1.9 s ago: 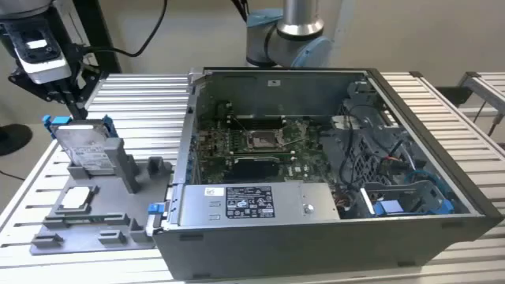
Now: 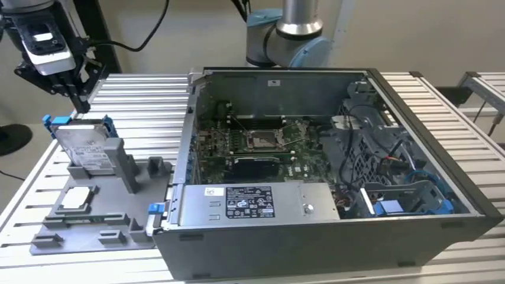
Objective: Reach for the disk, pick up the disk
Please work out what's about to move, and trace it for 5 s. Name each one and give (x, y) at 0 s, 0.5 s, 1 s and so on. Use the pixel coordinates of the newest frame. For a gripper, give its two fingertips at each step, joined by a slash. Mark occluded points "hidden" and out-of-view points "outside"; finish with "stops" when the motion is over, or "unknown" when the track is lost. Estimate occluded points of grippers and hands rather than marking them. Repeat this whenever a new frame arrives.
gripper: (87, 111)/(87, 111) (74, 112)/(74, 112) (61, 113)/(61, 113) (59, 113)/(59, 113) stops

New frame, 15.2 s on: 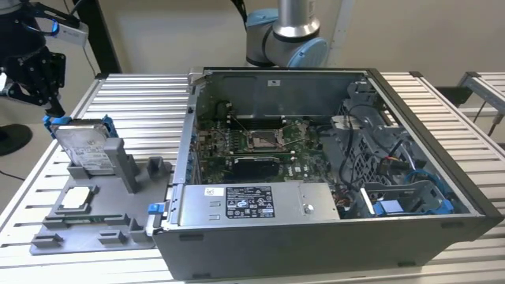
gripper: (59, 117)/(59, 117) (69, 96)/(40, 128) (70, 97)/(40, 128) (71, 99)/(42, 131) (73, 103)/(46, 135) (73, 107)/(51, 139) (75, 111)/(55, 142) (76, 114)/(59, 146) (78, 118)/(62, 149) (79, 121)/(65, 153) (81, 124)/(68, 156)

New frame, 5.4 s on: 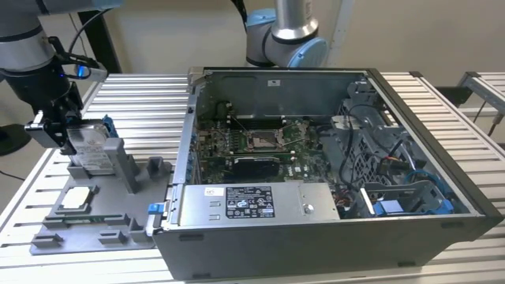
gripper: (82, 127)/(70, 158) (83, 128)/(71, 159) (80, 147)/(80, 147) (80, 147)/(80, 147) (80, 147)/(80, 147) (80, 147)/(80, 147) (80, 147)/(80, 147) (80, 147)/(80, 147) (80, 147)/(80, 147) (79, 145)/(79, 145) (77, 142)/(77, 142)

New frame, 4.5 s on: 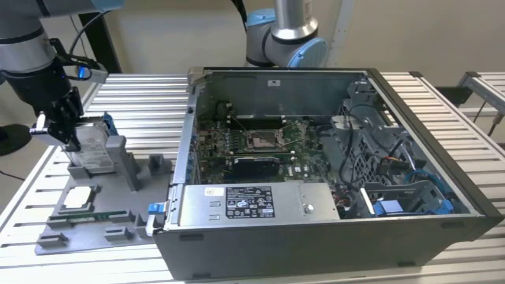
hard disk in blue caddy: (88, 143) (86, 140) (85, 139) (85, 138) (84, 136) (83, 134) (82, 132) (81, 131) (81, 130) (79, 127) (78, 124)
gripper: (79, 145)/(79, 145) (77, 142)/(77, 142) (76, 141)/(76, 141) (76, 141)/(76, 141) (75, 140)/(75, 140) (74, 137)/(74, 137) (72, 134)/(72, 134) (72, 134)/(72, 134) (71, 132)/(71, 132) (69, 129)/(69, 129) (66, 125)/(66, 125)

